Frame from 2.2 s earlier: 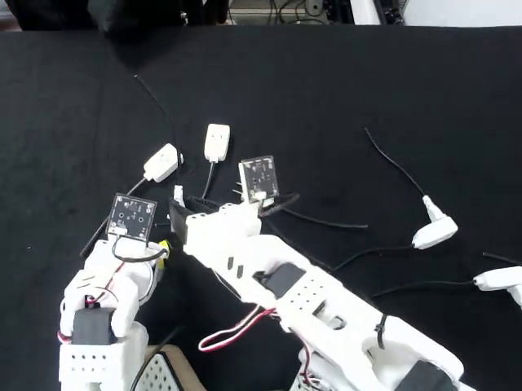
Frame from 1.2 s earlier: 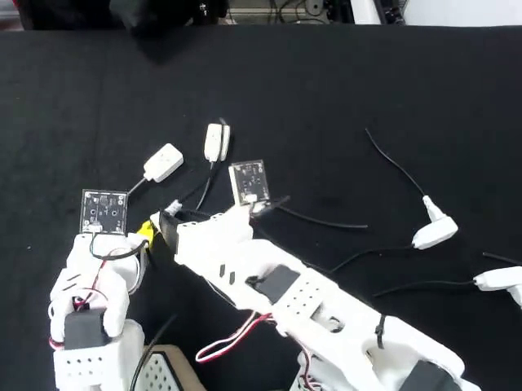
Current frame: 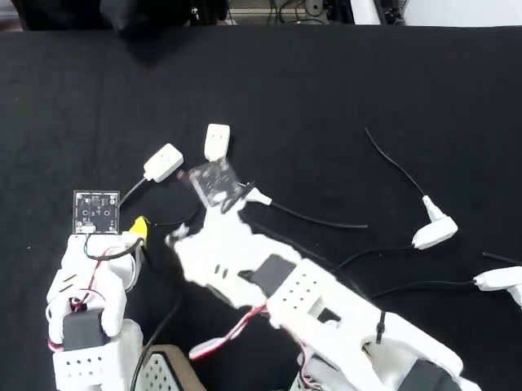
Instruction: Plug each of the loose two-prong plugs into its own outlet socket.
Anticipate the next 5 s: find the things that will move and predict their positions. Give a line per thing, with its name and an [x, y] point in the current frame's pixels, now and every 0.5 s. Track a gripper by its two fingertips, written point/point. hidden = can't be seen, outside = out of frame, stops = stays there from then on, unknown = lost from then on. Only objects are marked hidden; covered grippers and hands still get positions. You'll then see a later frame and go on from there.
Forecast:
white two-prong plug: [175, 237] [194, 208] [233, 166] [267, 152] hidden hidden hidden hidden hidden hidden hidden
white outlet socket: [163, 162] [163, 162] [163, 162] [163, 162] [163, 162] [163, 162] [162, 161] [159, 160] [151, 160] hidden hidden
left gripper: [142, 217]/[115, 221] [125, 212]/[98, 217] [126, 190]/[91, 195] [135, 162]/[104, 156] [175, 178]/[150, 163] [184, 171]/[155, 157] [179, 168]/[154, 155] [173, 166]/[151, 153] [166, 167]/[147, 155] [181, 195]/[162, 181] [204, 248]/[185, 231]
right gripper: [168, 241]/[181, 233] [189, 210]/[202, 204] [228, 168]/[241, 165] [260, 155]/[274, 151] [290, 147]/[303, 143] [305, 148]/[318, 144] [305, 148]/[318, 144] [305, 148]/[318, 144] [306, 148]/[319, 144] [312, 146]/[325, 143] [315, 144]/[328, 141]

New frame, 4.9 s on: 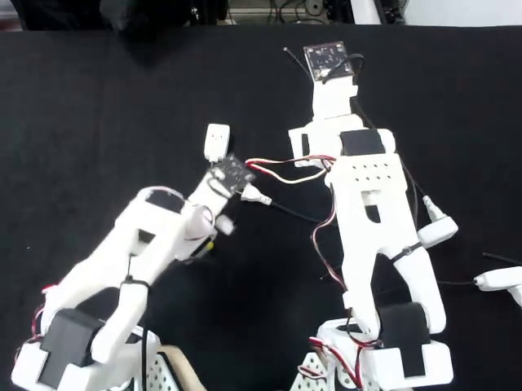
white outlet socket: hidden [169, 232] [167, 224] [163, 220] [160, 222] [157, 221] [156, 220] [157, 222] [158, 223] stops
left gripper: [207, 249]/[189, 233] [190, 241]/[169, 225] [174, 240]/[151, 223] [150, 247]/[127, 234] [120, 256]/[98, 251] [107, 259]/[86, 257] stops
right gripper: [315, 144]/[328, 141] [315, 144]/[328, 141] [298, 146]/[311, 141] [251, 167]/[263, 161] [192, 201]/[201, 192] [167, 213]/[175, 204] [165, 213]/[173, 203] [160, 209]/[168, 199] [161, 210]/[169, 200] [165, 214]/[173, 204] [165, 219]/[173, 209]

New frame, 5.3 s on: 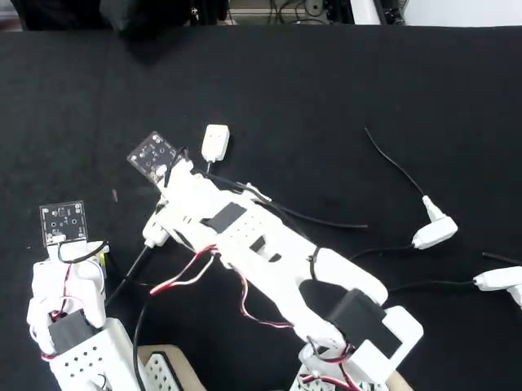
white two-prong plug: hidden [160, 228] [164, 210] [165, 165] [172, 148] [181, 139] [184, 135] stops
white outlet socket: [159, 227] [156, 235] [163, 217] [168, 173] [173, 158] [178, 152] stops
left gripper: [105, 259]/[85, 257] [105, 259]/[85, 257] [105, 259]/[85, 257] [105, 258]/[85, 257] [113, 245]/[91, 244] [122, 229]/[100, 229] [163, 203]/[139, 199] [210, 177]/[185, 169] [224, 167]/[201, 157] [222, 191]/[202, 178] [206, 207]/[192, 198]
right gripper: [165, 222]/[173, 213] [158, 232]/[166, 222] [163, 214]/[172, 204] [165, 172]/[176, 160] [184, 164]/[194, 152] [206, 165]/[217, 154] [288, 167]/[301, 156] [371, 177]/[386, 170] [377, 204]/[392, 205] stops

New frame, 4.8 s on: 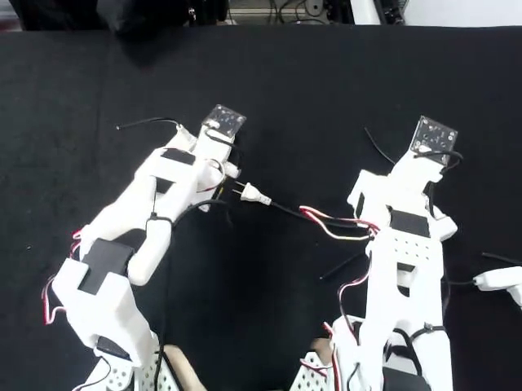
white outlet socket: hidden [198, 192] [191, 202] [181, 215] [174, 225] [173, 224] [170, 218] [165, 212] [162, 213] [157, 217] [175, 234]
left gripper: [221, 191]/[206, 182] [182, 231]/[170, 224] [178, 240]/[164, 233] [181, 241]/[166, 233] [183, 245]/[166, 236] [178, 253]/[161, 239] [172, 237]/[153, 223] [168, 218]/[148, 204] [189, 219]/[162, 201] [175, 213]/[150, 201] [195, 241]/[170, 223]
right gripper: [377, 202]/[392, 204] [377, 202]/[392, 204] [342, 204]/[356, 201] [299, 207]/[311, 199] [264, 209]/[274, 196] [262, 204]/[271, 193] [260, 200]/[268, 190] stops

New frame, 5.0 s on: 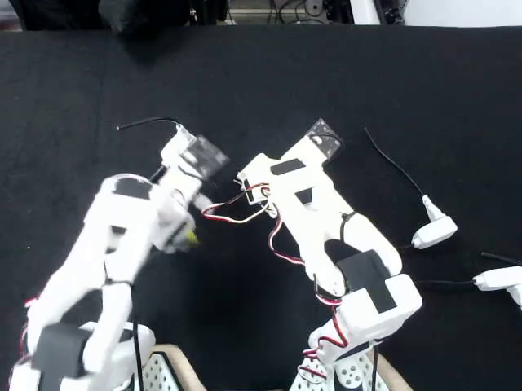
white outlet socket: [175, 234] [176, 243] [170, 233] [171, 231] [168, 232] [173, 247] [172, 247] [172, 247] [173, 247] hidden hidden
left gripper: [195, 241]/[170, 223] [197, 246]/[175, 229] [187, 236]/[164, 220] [186, 237]/[163, 221] [183, 237]/[161, 221] [189, 253]/[166, 235] [191, 251]/[166, 234] [186, 242]/[162, 226] [184, 241]/[161, 225] [204, 279]/[181, 259] [203, 282]/[180, 261]

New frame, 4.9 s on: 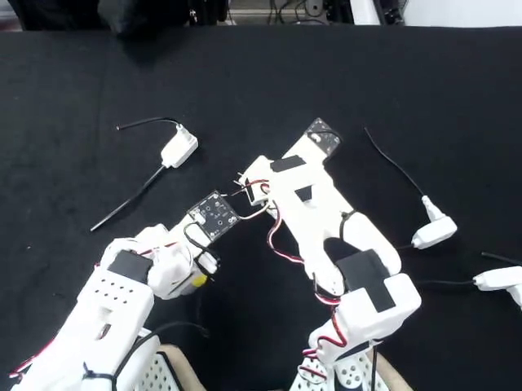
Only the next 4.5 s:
left gripper: [203, 282]/[180, 261] [203, 281]/[180, 261] [203, 281]/[180, 260] [203, 280]/[180, 260] [203, 280]/[180, 260] [202, 281]/[180, 261] [199, 280]/[177, 260] [196, 287]/[175, 268] [193, 286]/[172, 267] [204, 269]/[180, 251]

